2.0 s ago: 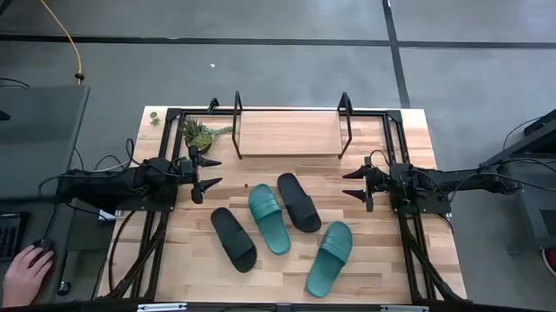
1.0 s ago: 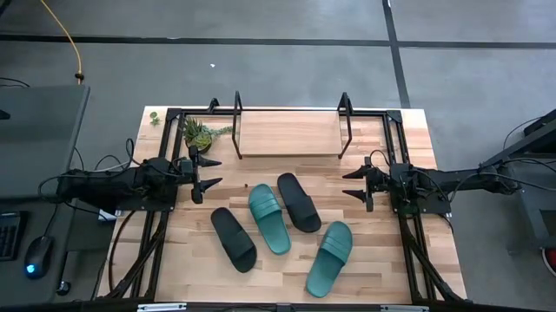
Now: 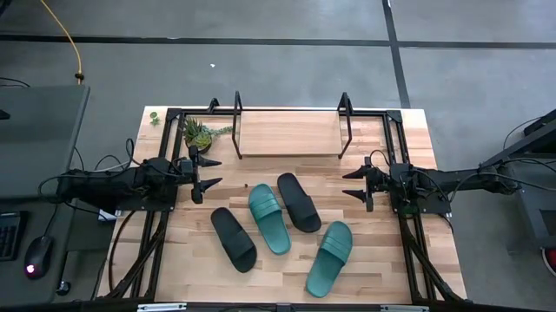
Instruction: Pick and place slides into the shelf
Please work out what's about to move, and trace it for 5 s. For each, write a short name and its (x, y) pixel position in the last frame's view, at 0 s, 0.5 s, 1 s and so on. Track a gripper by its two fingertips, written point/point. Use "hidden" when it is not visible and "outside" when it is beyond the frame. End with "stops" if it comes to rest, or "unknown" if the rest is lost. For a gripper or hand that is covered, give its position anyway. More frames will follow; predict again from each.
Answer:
robot's left gripper: (222, 164)/(223, 178) (222, 164)/(223, 178) (222, 164)/(223, 178) (222, 164)/(223, 178) (222, 164)/(223, 178) (222, 164)/(223, 178) (221, 162)/(223, 175) (219, 157)/(222, 167) (216, 152)/(218, 162) (216, 149)/(218, 158) (224, 157)/(224, 165)
robot's right gripper: (342, 191)/(342, 178) (342, 191)/(342, 178) (342, 191)/(342, 178) (342, 191)/(342, 178) (342, 189)/(342, 176) (342, 187)/(342, 173) (341, 186)/(342, 172) (341, 184)/(342, 171) (343, 179)/(344, 165) (345, 183)/(344, 168) (338, 195)/(337, 180)

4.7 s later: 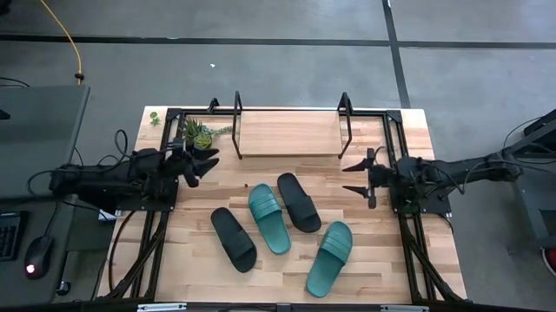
robot's right gripper: (342, 187)/(341, 172) (336, 195)/(336, 180) (319, 196)/(320, 181) (307, 206)/(308, 192) (308, 219)/(306, 205) (316, 224)/(314, 209) (338, 218)/(336, 203) (349, 237)/(347, 224) (349, 241)/(346, 230) (350, 246)/(348, 235) (345, 252)/(343, 240)

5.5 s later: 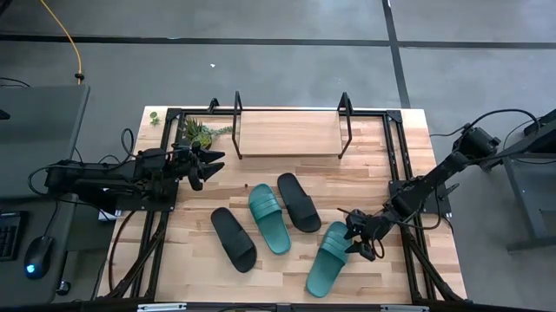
teal slide sandal: (329, 259) (329, 260) (328, 260) (328, 259) (328, 251) (328, 235) (325, 208) (323, 196) (319, 192) (312, 192) (304, 190)
robot's left gripper: (225, 154)/(226, 163) (225, 154)/(226, 163) (225, 154)/(226, 163) (226, 156)/(227, 165) (234, 160)/(232, 172) (236, 170)/(232, 186) (251, 175)/(253, 192) (262, 182)/(265, 197) (268, 193)/(269, 203) (275, 196)/(275, 205) (284, 205)/(284, 213)
robot's right gripper: (346, 253)/(344, 241) (342, 255)/(341, 243) (341, 254)/(340, 246) (339, 248)/(339, 247) (340, 242)/(340, 242) (343, 231)/(343, 231) (340, 210)/(340, 210) (341, 196)/(341, 196) (338, 190)/(338, 190) (330, 188)/(330, 188) (321, 180)/(321, 180)

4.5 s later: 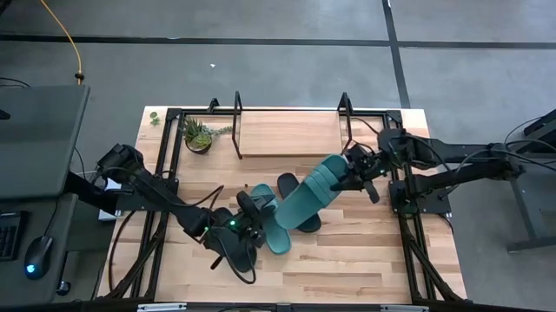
teal slide sandal: (312, 192) (304, 190) (302, 189) (298, 186) (294, 177) (294, 163) (303, 146) (315, 134) (320, 130) stops
robot's left gripper: (275, 196)/(275, 205) (284, 205)/(284, 213) (286, 210)/(286, 215) (284, 209)/(284, 211) (279, 199)/(279, 201) (284, 176)/(284, 178) (293, 157)/(294, 160) (310, 151)/(310, 154) (313, 146)/(313, 148) (323, 145)/(323, 147) (322, 141)/(322, 143)
robot's right gripper: (330, 188)/(330, 188) (321, 180)/(321, 180) (319, 179)/(319, 179) (318, 177)/(317, 176) (319, 158)/(319, 150) (329, 153)/(330, 143) (330, 169)/(331, 158) (332, 187)/(332, 176) (337, 187)/(339, 175) stops

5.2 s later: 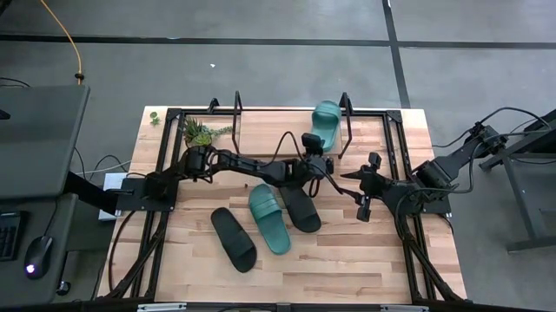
robot's left gripper: (323, 139)/(323, 142) (323, 138)/(324, 140) (326, 138)/(326, 144) (327, 144)/(327, 157) (323, 153)/(322, 173) (323, 156)/(323, 175) (307, 139)/(311, 161) (302, 135)/(309, 158) (292, 141)/(300, 167) (260, 155)/(267, 179) (254, 156)/(260, 180)
robot's right gripper: (338, 189)/(341, 177) (338, 189)/(341, 177) (338, 189)/(341, 178) (339, 190)/(341, 179) (339, 190)/(341, 179) (341, 188)/(344, 177) (347, 184)/(350, 174) (344, 177)/(348, 167) (341, 173)/(345, 164) (328, 173)/(330, 165) (312, 179)/(314, 170)

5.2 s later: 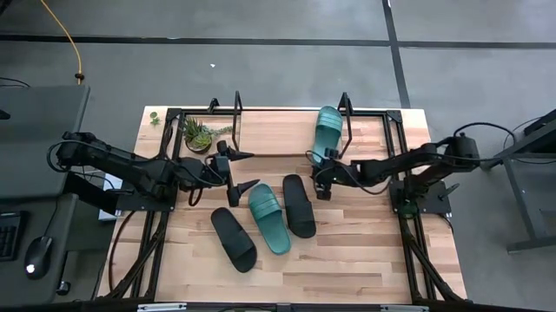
robot's right gripper: (310, 177)/(311, 168) (314, 172)/(316, 164) (317, 170)/(319, 162) (307, 187)/(307, 177) (299, 199)/(299, 189) (286, 207)/(284, 198) (281, 211)/(279, 202) (280, 212)/(278, 202) (279, 213)/(277, 204) (273, 215)/(271, 206) (273, 206)/(272, 197)

